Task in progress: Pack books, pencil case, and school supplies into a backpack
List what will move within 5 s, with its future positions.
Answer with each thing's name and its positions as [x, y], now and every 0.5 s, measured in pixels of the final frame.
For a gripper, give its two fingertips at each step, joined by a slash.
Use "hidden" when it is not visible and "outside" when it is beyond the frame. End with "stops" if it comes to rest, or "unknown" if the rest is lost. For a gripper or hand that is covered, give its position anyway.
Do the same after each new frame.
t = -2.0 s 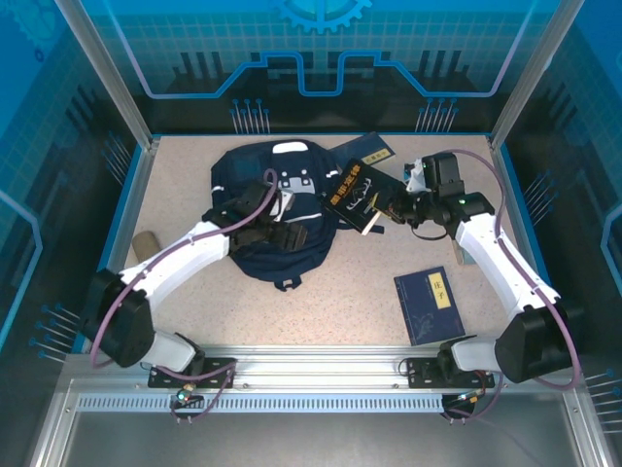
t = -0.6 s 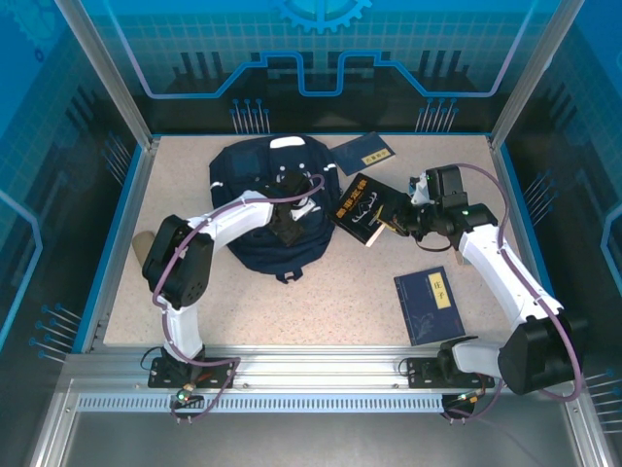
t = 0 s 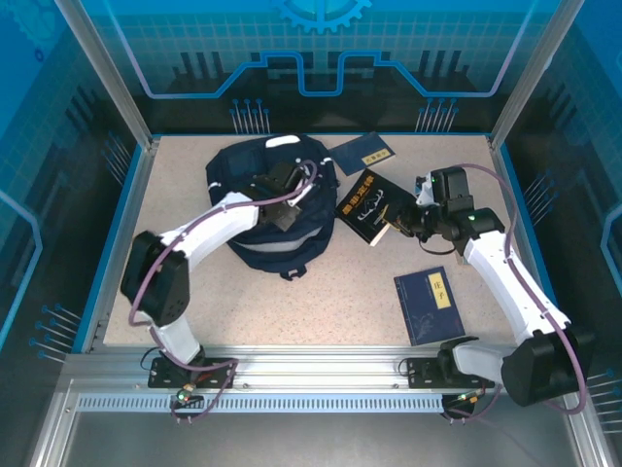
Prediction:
navy backpack: [273, 204] [279, 206] [291, 208] [293, 208] [288, 209] [274, 214] [255, 220] stops
black book with gold title: [375, 207] [361, 213] [324, 209] [299, 192] [293, 196] [290, 198] hidden hidden hidden hidden hidden
navy illustrated book with yellow label: [429, 306] [429, 306] [429, 306] [429, 306] [429, 306] [429, 306] [429, 306] [418, 295] [390, 269] [381, 256] [383, 255]
left gripper: [287, 228]/[284, 226] [291, 209]/[288, 208] [298, 198]/[295, 198] [299, 195]/[296, 196] [296, 198]/[293, 199] [284, 216]/[281, 217] [278, 234]/[273, 239] [291, 226]/[283, 238] [292, 222]/[284, 235] [316, 222]/[308, 234] [357, 240]/[343, 247]
right gripper: [382, 214]/[384, 219] [371, 220]/[373, 225] [333, 215]/[335, 220] [312, 197]/[314, 201] [315, 208]/[322, 220] [340, 226]/[349, 237] [379, 256]/[395, 265] [378, 268]/[406, 281] [357, 241]/[382, 256] [369, 226]/[389, 240] [391, 241]/[405, 248]

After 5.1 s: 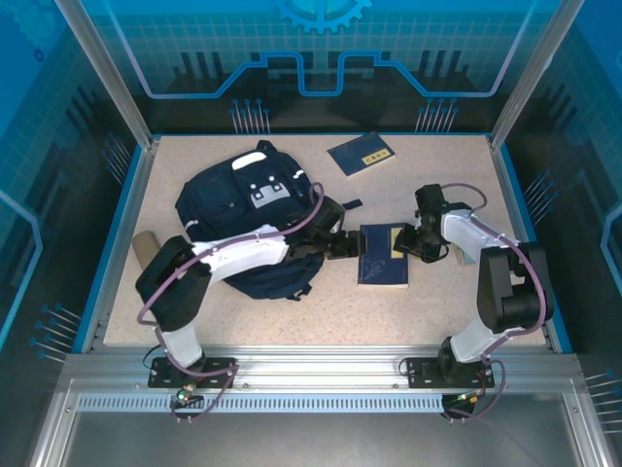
navy illustrated book with yellow label: [383, 255] [383, 256] [379, 254] [377, 254] [380, 253] [377, 246] [344, 213] [311, 184] [297, 175] [297, 177] [307, 190]
left gripper: [365, 245]/[350, 251] [377, 243]/[353, 255] [373, 247]/[348, 260] [373, 249]/[348, 261] [376, 249]/[354, 259] [374, 245]/[362, 251] [341, 218]/[337, 222] [312, 192]/[310, 197] [301, 185]/[299, 190] [298, 187]/[297, 193] [294, 192]/[298, 204]
right gripper: [395, 247]/[406, 252] [397, 252]/[408, 259] [394, 251]/[404, 257] [392, 251]/[403, 257] [392, 250]/[402, 257] [388, 248]/[401, 255] [374, 223]/[390, 239] [342, 200]/[351, 223] [317, 192]/[320, 215] [318, 190]/[324, 208] [328, 198]/[330, 203]

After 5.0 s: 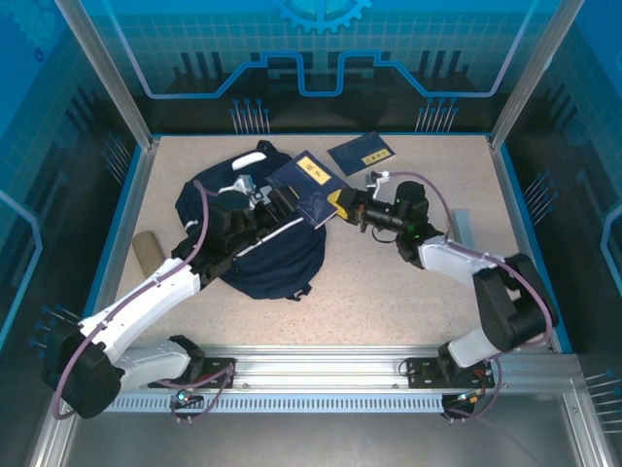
navy backpack: [255, 221] [255, 221] [255, 221] [255, 221] [255, 219] [257, 218] [266, 219] [275, 220] [278, 220] [276, 221] [261, 229]
navy illustrated book with yellow label: [307, 190] [352, 195] [370, 198] [372, 201] [375, 203] [371, 205] [331, 205] [292, 204] [275, 204] [271, 205] [260, 214]
left gripper: [294, 192]/[298, 204] [304, 224]/[298, 233] [303, 246]/[294, 248] [296, 256]/[289, 251] [294, 249]/[289, 246] [288, 239]/[285, 238] [287, 227]/[284, 227] [286, 215]/[283, 216] [287, 206]/[284, 207] [285, 204]/[282, 206] [277, 227]/[273, 230]
right gripper: [328, 198]/[330, 203] [366, 203]/[369, 208] [382, 207]/[384, 212] [383, 210]/[385, 215] [386, 212]/[388, 217] [382, 214]/[384, 219] [345, 212]/[347, 217] [307, 211]/[309, 216] [290, 209]/[294, 218] [293, 206]/[300, 220] [321, 197]/[331, 208]

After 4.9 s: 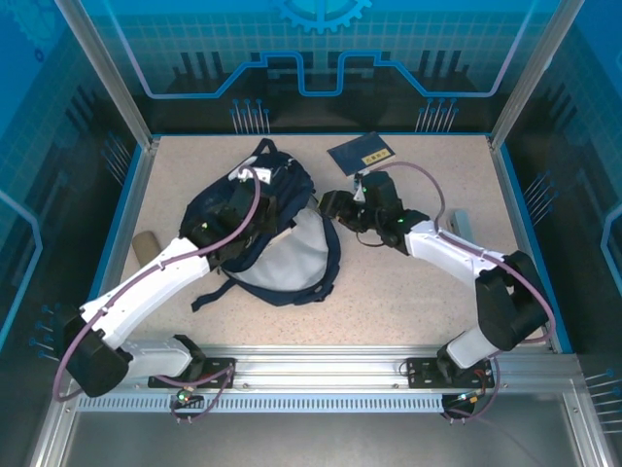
navy backpack: [263, 228] [252, 234] stops
plain blue book with yellow label: [362, 154] [362, 154] [362, 154] [361, 152] [361, 152] [361, 163] [363, 174] [363, 174] [367, 191] [380, 220] [387, 256]
left gripper: [275, 223]/[272, 225] [285, 241]/[277, 252] [285, 238]/[277, 250] [287, 237]/[279, 248] [288, 237]/[280, 249] [288, 237]/[280, 249] [288, 239]/[280, 251] [288, 239]/[280, 251] [294, 233]/[287, 246] [327, 227]/[317, 239] [370, 236]/[354, 245]
right gripper: [316, 201]/[325, 214] [344, 177]/[357, 185] [344, 164]/[354, 174] [350, 159]/[357, 169] [352, 161]/[357, 168] [364, 172]/[369, 180] [374, 185]/[381, 192] [353, 179]/[369, 186] [360, 198]/[378, 204] [373, 229]/[393, 234] [380, 265]/[400, 271]

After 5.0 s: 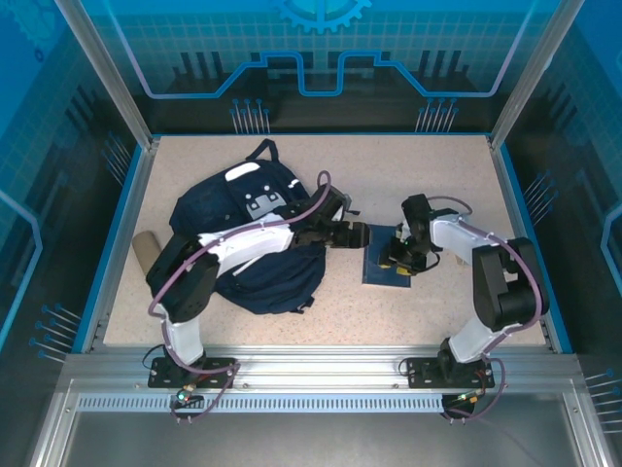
plain blue book with yellow label: [387, 256] [388, 257] [388, 257] [387, 257] [387, 256] [386, 255] [385, 256] [380, 240] [359, 214] [342, 202] [328, 202]
left gripper: [370, 236]/[354, 245] [382, 242]/[360, 253] [377, 252]/[358, 256] [373, 254]/[358, 257] [372, 254]/[358, 257] [372, 254]/[358, 257] [375, 254]/[358, 257] [357, 226]/[331, 239] [339, 206]/[313, 226] [332, 200]/[320, 212] [319, 199]/[316, 203]
right gripper: [380, 265]/[400, 271] [391, 249]/[405, 256] [392, 256]/[409, 261] [391, 255]/[408, 260] [390, 247]/[405, 252] [388, 248]/[404, 254] [392, 254]/[402, 257] [388, 237]/[393, 240] [370, 213]/[373, 216] [356, 203]/[359, 207] [356, 201]/[368, 212]

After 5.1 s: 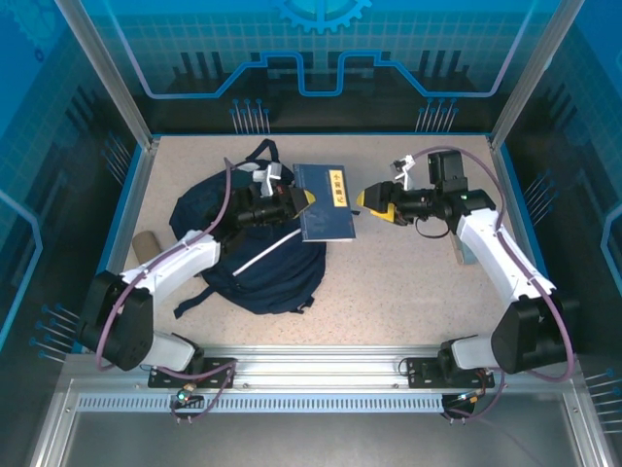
plain blue book with yellow label: [324, 202] [298, 172] [294, 164] [294, 163] [318, 172] [346, 185] [375, 197] [381, 201] stops
left gripper: [315, 198]/[312, 202] [292, 174]/[290, 179] [289, 165]/[287, 170] [289, 164]/[288, 169] [292, 191]/[288, 193] [296, 225]/[289, 224] [300, 259]/[290, 255] [299, 266]/[291, 262] [297, 267]/[291, 263] [296, 268]/[292, 264] [288, 249]/[285, 247]
right gripper: [357, 200]/[371, 213] [342, 195]/[350, 217] [316, 172]/[319, 198] [312, 173]/[316, 188] [331, 182]/[336, 193] [357, 193]/[360, 201] [383, 204]/[385, 209] [388, 207]/[390, 212] stops

